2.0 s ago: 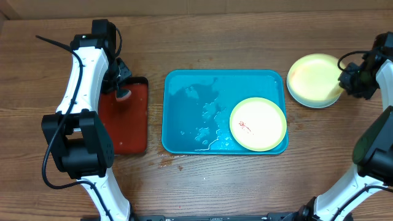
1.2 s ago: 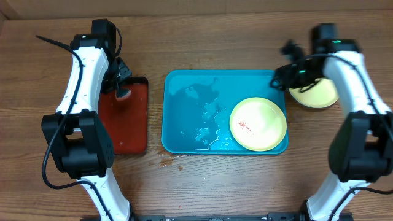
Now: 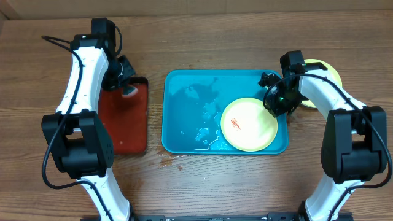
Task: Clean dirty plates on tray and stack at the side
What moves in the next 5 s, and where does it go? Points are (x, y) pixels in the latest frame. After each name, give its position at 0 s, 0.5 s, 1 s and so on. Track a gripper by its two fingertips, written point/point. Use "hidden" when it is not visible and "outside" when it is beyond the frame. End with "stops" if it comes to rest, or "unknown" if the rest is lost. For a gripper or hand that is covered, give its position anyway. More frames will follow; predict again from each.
yellow plate: (249, 125) (235, 113) (230, 111) (229, 108) (228, 103) stops
green and pink sponge: (127, 85) (167, 84) (206, 89) (219, 97) (226, 103) (225, 100) (227, 100) (229, 100) (216, 95) (201, 90) (186, 85)
robot's left gripper: (125, 85)/(125, 84) (168, 82)/(168, 82) (206, 86)/(207, 86) (219, 97)/(219, 97) (225, 94)/(225, 94) (219, 98)/(219, 98) (207, 91)/(207, 91) (231, 96)/(232, 96) (210, 88)/(210, 88) (206, 74)/(206, 74) (185, 82)/(186, 82)
robot's right gripper: (270, 112)/(271, 112) (255, 104)/(259, 104) (254, 112)/(256, 112) (254, 108)/(254, 108) (254, 106)/(254, 106) stops

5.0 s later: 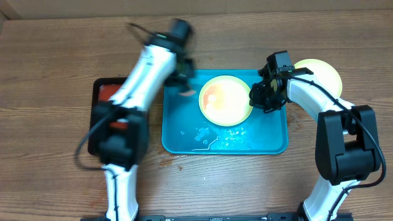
yellow plate: (226, 101) (224, 99) (223, 98) (225, 95) (219, 87) (208, 76) (215, 72) (281, 68) (317, 71) (320, 78) (317, 81)
green and pink sponge: (186, 85) (147, 100) (121, 111) (116, 112) stops
robot's left gripper: (185, 82)/(186, 82) (121, 92)/(121, 92) (115, 108)/(117, 107) (111, 103)/(123, 93) (102, 96)/(124, 76) stops
robot's right gripper: (252, 104)/(252, 104) (249, 102)/(249, 102) (249, 102)/(249, 102) (255, 99)/(255, 99) (239, 78)/(239, 78) (218, 70)/(218, 70) (234, 67)/(234, 67) (314, 68)/(314, 68) (343, 91)/(343, 91) (331, 87)/(350, 107) (326, 79)/(351, 99)

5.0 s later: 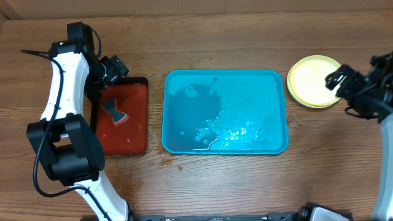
robot's left gripper: (103, 95)/(124, 76) (103, 95)/(124, 76) (103, 95)/(124, 76) (103, 96)/(124, 76) (103, 96)/(124, 76) (103, 96)/(124, 76) (103, 96)/(124, 76) (103, 96)/(124, 76) (103, 96)/(124, 76) (102, 89)/(127, 75) (104, 106)/(135, 102)
robot's right gripper: (326, 79)/(351, 99) (296, 101)/(326, 114) (294, 113)/(324, 128) (293, 120)/(321, 127) (274, 131)/(302, 126) (278, 126)/(306, 122) (282, 125)/(312, 123) stops

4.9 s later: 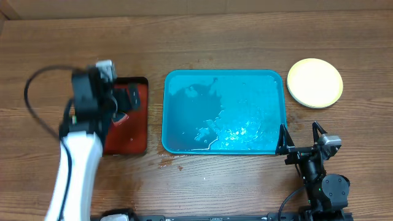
robot's left gripper: (104, 97)/(135, 92) (103, 124)/(135, 121) (103, 132)/(135, 129) stops

